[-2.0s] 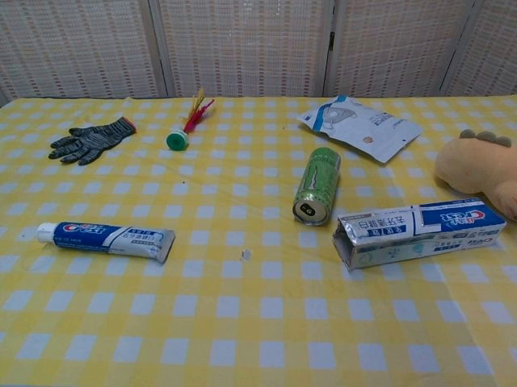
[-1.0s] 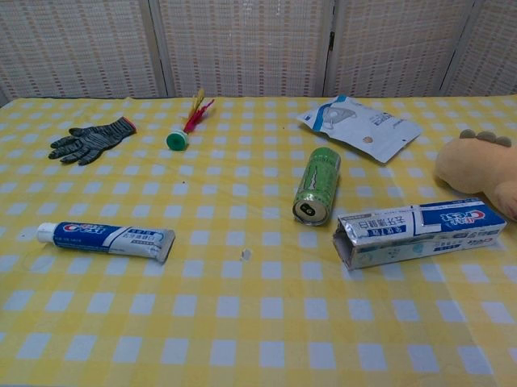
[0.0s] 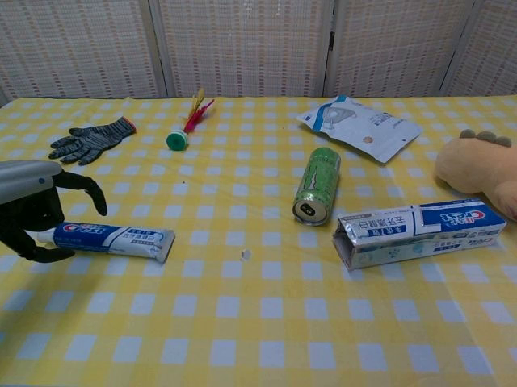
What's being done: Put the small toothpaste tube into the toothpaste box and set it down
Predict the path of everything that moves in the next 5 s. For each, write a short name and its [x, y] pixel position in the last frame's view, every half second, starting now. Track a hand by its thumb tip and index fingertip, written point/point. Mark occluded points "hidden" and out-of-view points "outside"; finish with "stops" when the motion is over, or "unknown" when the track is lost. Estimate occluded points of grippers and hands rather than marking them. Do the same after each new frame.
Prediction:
blue and white toothpaste tube: [107, 240] [107, 240] [107, 241] [106, 243] [109, 238] [121, 217] [108, 178] [93, 156] [92, 153] [96, 144] [97, 111]
Crest toothpaste box: [418, 233] [418, 233] [418, 233] [418, 233] [418, 233] [418, 233] [418, 233] [418, 233] [418, 233] [411, 230] [391, 213]
left robot hand: [74, 253]/[104, 214] [106, 257]/[133, 222] [113, 255]/[136, 223] [117, 257]/[133, 228] [123, 249]/[134, 224] [125, 215]/[121, 173] [106, 168]/[93, 119] [89, 145]/[68, 99] [86, 142]/[62, 94] [90, 133]/[67, 88] [91, 95]/[66, 53]
right robot hand: outside outside outside outside outside outside [514, 219]/[451, 160] [481, 230]/[424, 174] [442, 237]/[399, 195] [422, 238]/[390, 205] [402, 223]/[376, 189]

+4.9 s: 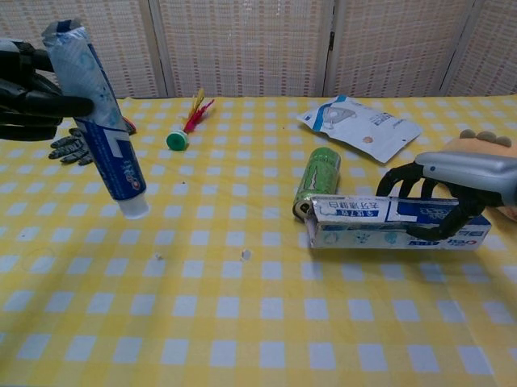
blue and white toothpaste tube: [97, 119] [95, 77] [114, 41] [157, 20] [169, 17] [178, 15] [180, 12] [180, 8] [180, 9] [179, 28] hidden
Crest toothpaste box: [397, 223] [368, 175] [312, 185] [263, 165] [263, 163] [263, 159] [255, 154] [237, 146] [226, 127] [221, 108] [236, 127]
left robot hand: [93, 106]/[69, 65] [82, 48]/[57, 8] [85, 0]/[57, 0] outside outside outside outside outside outside [133, 0]/[109, 0] [145, 0]/[125, 0]
right robot hand: [406, 231]/[378, 198] [385, 191]/[366, 151] [332, 209]/[320, 164] [288, 195]/[279, 146] [287, 194]/[280, 144] [286, 189]/[281, 141] [276, 185]/[274, 138] [258, 179]/[258, 132] [249, 161]/[251, 114] [247, 145]/[249, 96] [251, 147]/[250, 98]

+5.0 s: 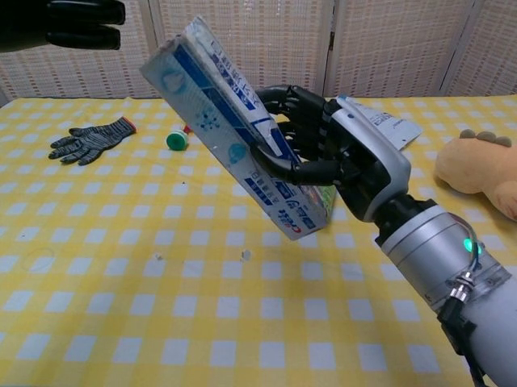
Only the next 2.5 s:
Crest toothpaste box: [236, 127] [242, 134] [286, 174] [314, 213] [322, 240] [320, 247]
left robot hand: [145, 0]/[125, 0] [101, 0]/[89, 0] [28, 46]/[33, 20] outside outside outside
right robot hand: [251, 147]/[250, 98] [259, 152]/[256, 103] [296, 189]/[285, 143] [317, 226]/[301, 185] [332, 233]/[312, 169] [404, 208]/[376, 119]

